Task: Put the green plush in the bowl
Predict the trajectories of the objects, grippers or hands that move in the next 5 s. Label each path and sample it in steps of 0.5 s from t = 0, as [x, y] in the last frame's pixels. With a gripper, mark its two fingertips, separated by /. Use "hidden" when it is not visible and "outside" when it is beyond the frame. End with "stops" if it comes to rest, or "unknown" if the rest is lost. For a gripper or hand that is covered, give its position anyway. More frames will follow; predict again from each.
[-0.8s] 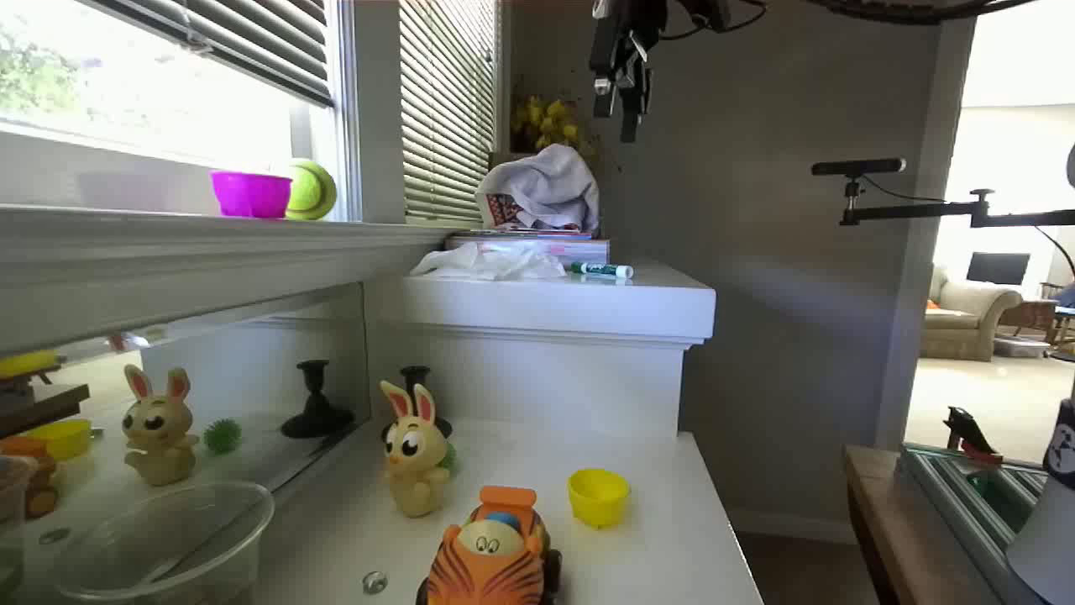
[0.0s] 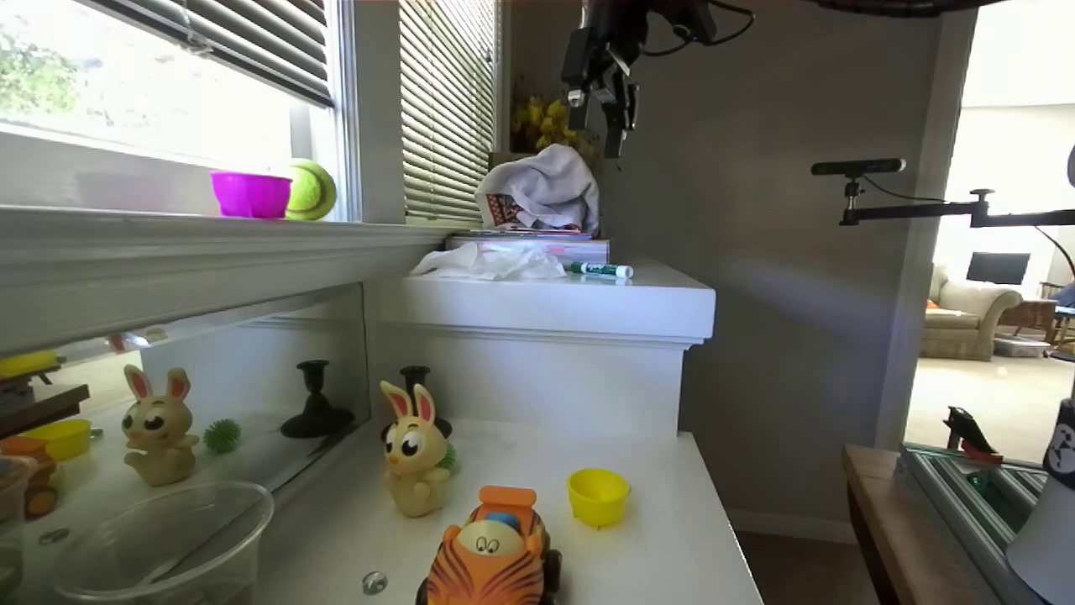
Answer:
gripper: [612, 157]/[579, 133] [573, 218]/[520, 204] [552, 295]/[483, 287] [527, 350]/[456, 344] [525, 360]/[455, 355] [522, 391]/[451, 389] [499, 409]/[427, 409] [479, 424]/[407, 428] [480, 438]/[411, 445] [460, 453]/[427, 458] [451, 445]/[430, 447]

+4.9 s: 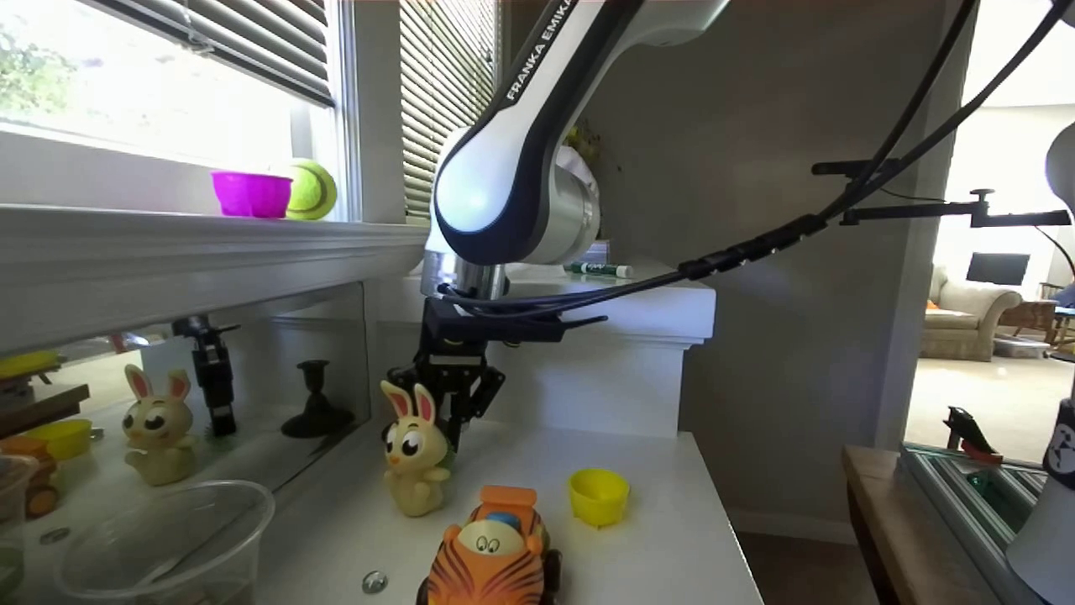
green spiky ball: [437, 455] [445, 369] [445, 284] [405, 208] [342, 153] [305, 140] [285, 152] [272, 161] [265, 167] hidden hidden
gripper: [450, 449]/[430, 451] [463, 378]/[442, 379] [464, 283]/[441, 281] [423, 209]/[397, 202] [351, 152]/[324, 140] [317, 140]/[289, 128] [294, 156]/[267, 145] [282, 163]/[255, 152] [274, 166]/[247, 156] [291, 161]/[220, 132] [318, 151]/[222, 108]

